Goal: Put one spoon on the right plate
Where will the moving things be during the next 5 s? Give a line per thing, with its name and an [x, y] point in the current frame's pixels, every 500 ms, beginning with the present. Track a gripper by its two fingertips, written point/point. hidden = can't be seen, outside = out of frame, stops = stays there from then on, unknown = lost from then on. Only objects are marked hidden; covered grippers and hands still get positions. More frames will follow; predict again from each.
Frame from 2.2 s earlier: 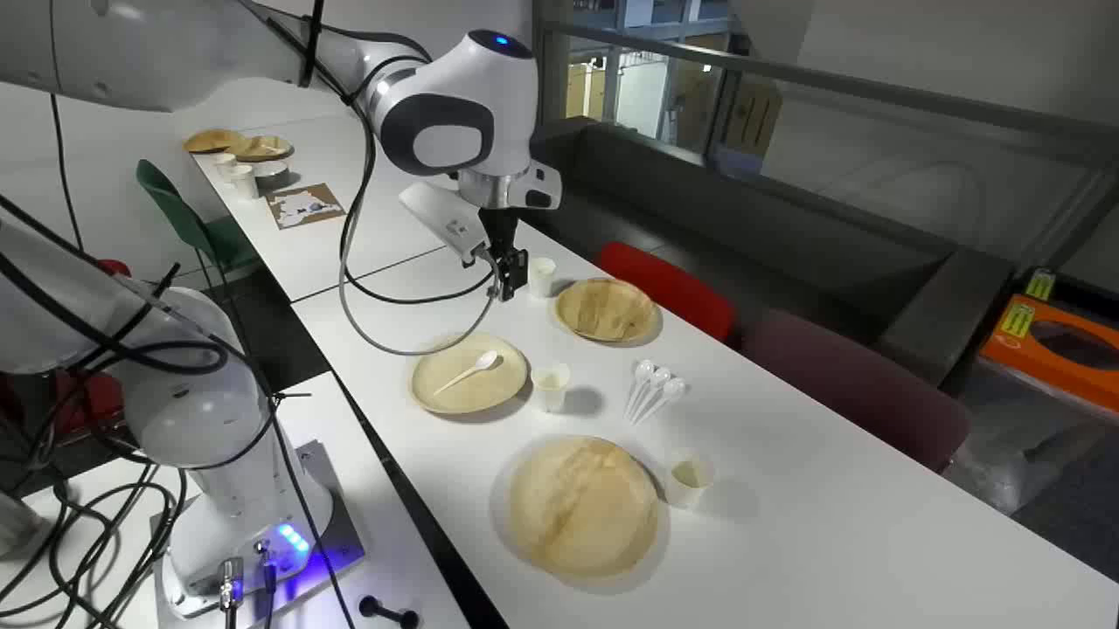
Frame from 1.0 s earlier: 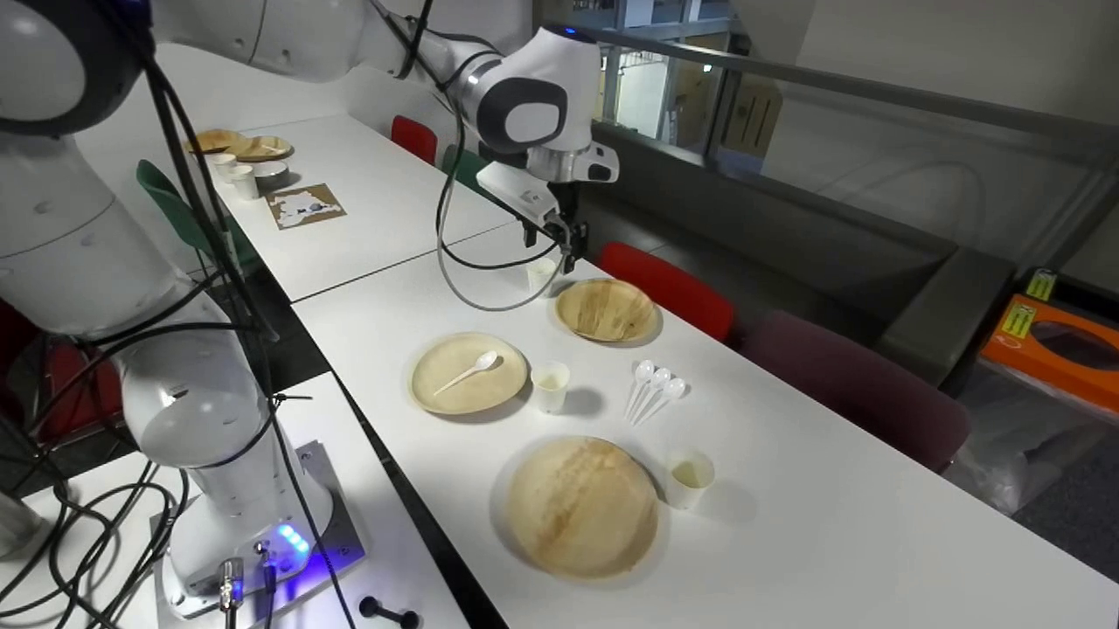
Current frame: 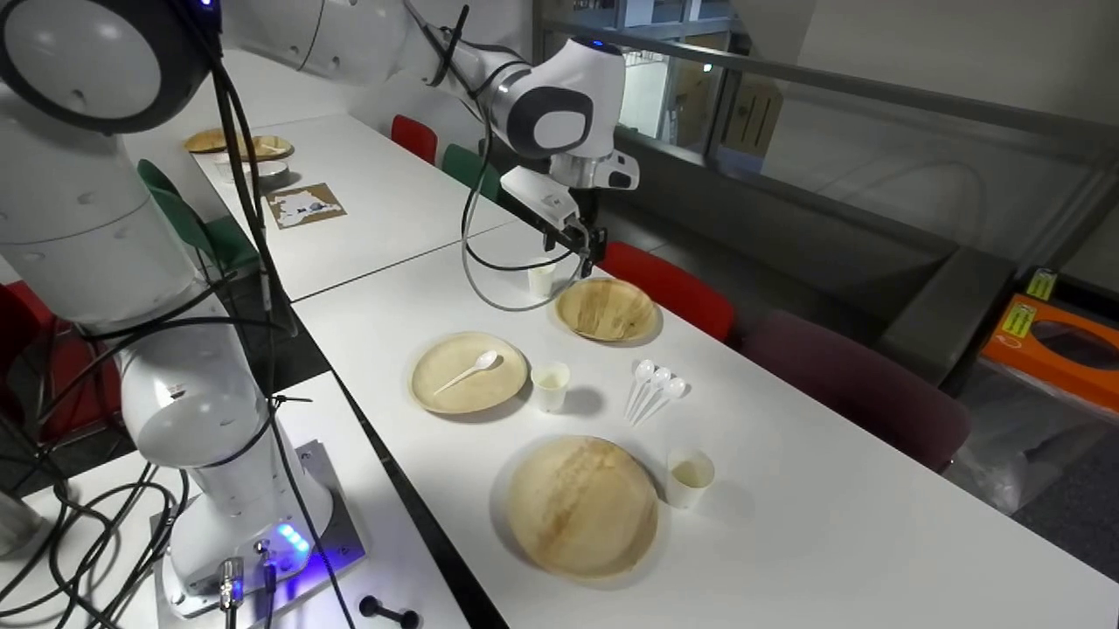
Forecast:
gripper: [584, 278]/[552, 253] [643, 299]/[614, 270] [674, 325]/[645, 297] [674, 321]/[645, 293] [670, 351]/[641, 324] [683, 383]/[647, 365] [690, 381]/[652, 365] [686, 388]/[648, 371] [679, 400]/[645, 379] [681, 404]/[647, 381] [683, 411]/[650, 388]

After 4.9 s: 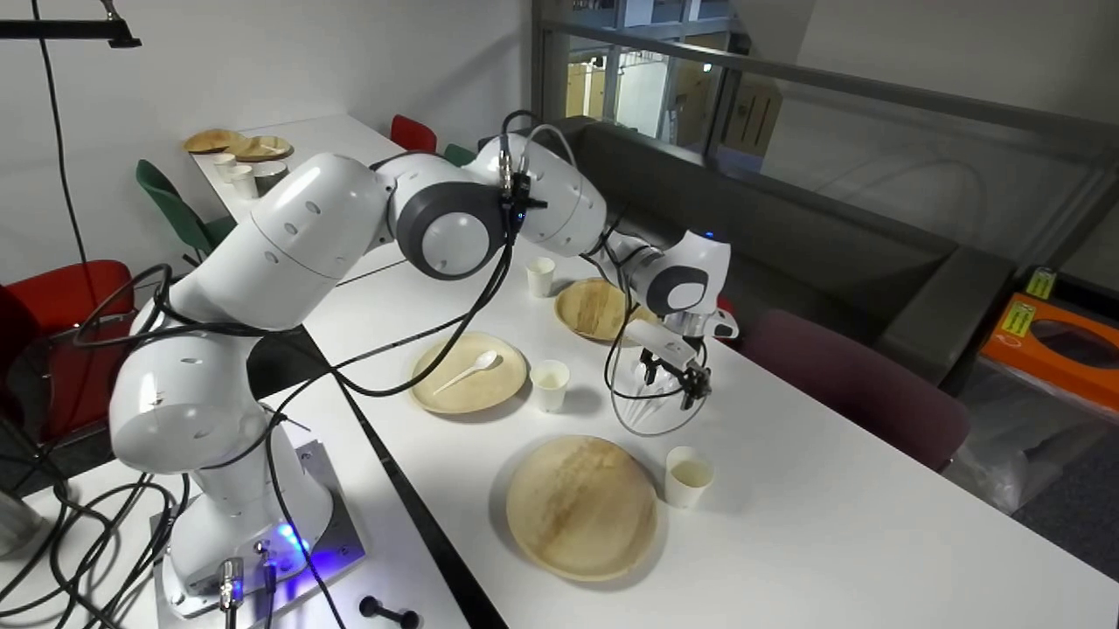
gripper: [684, 409]/[650, 387] [680, 417]/[648, 394] [671, 417]/[657, 407] [665, 413]/[664, 413] [674, 417]/[658, 405] [686, 418]/[650, 397] [687, 417]/[651, 400] [677, 416]/[658, 408] stops

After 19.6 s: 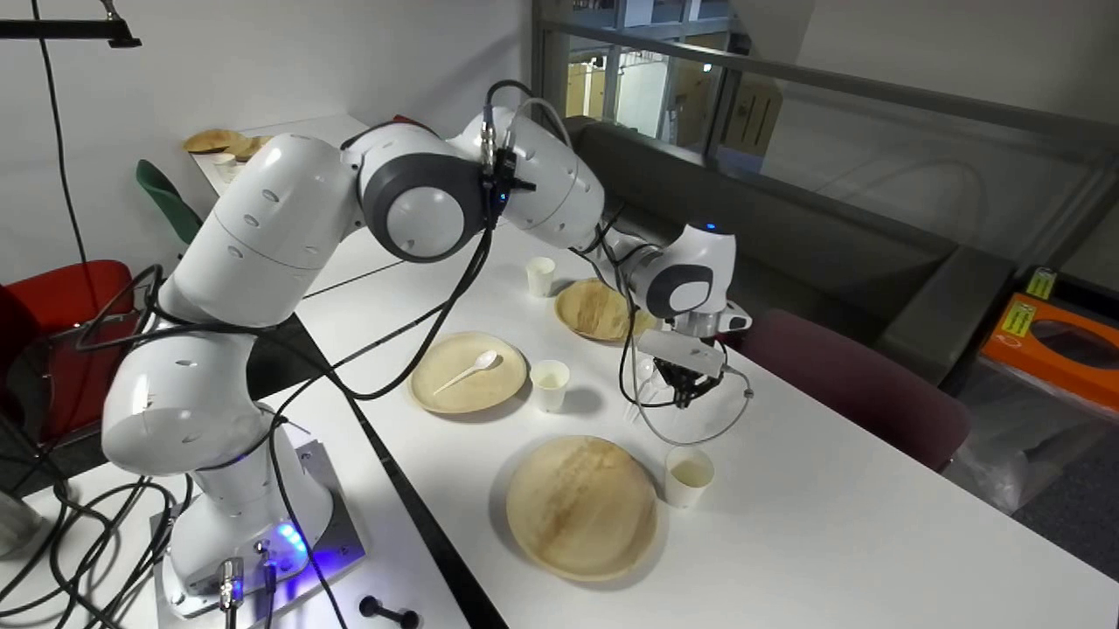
white plastic spoon: [680, 404] [662, 405] [643, 406] [627, 414] [615, 436] [602, 457] [590, 471] [585, 478] [581, 487] [577, 502] [573, 518]
gripper: [683, 407]/[681, 406] [670, 401]/[668, 400] [646, 402]/[644, 400] [630, 415]/[628, 414] [617, 434]/[615, 433] [609, 459]/[607, 457] [594, 471]/[592, 470] [593, 473]/[591, 472] [592, 475]/[590, 473] [582, 501]/[580, 499] [578, 522]/[576, 520]

